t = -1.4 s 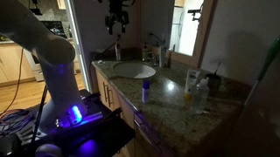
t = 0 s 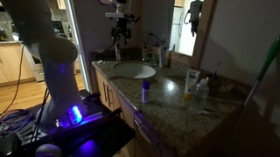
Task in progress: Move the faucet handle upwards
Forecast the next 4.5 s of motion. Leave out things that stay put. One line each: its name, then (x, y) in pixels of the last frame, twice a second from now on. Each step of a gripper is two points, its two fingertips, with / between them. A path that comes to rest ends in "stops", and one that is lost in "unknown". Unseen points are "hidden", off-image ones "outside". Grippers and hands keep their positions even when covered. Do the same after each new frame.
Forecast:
black robot gripper: (115, 43)/(126, 44) (124, 47)/(131, 47) (128, 48)/(135, 48) (138, 48)/(143, 49) (143, 50)/(147, 51) (145, 52)/(149, 53) (146, 53)/(151, 55) (147, 52)/(151, 54) (147, 51)/(151, 52) (150, 48)/(154, 50)

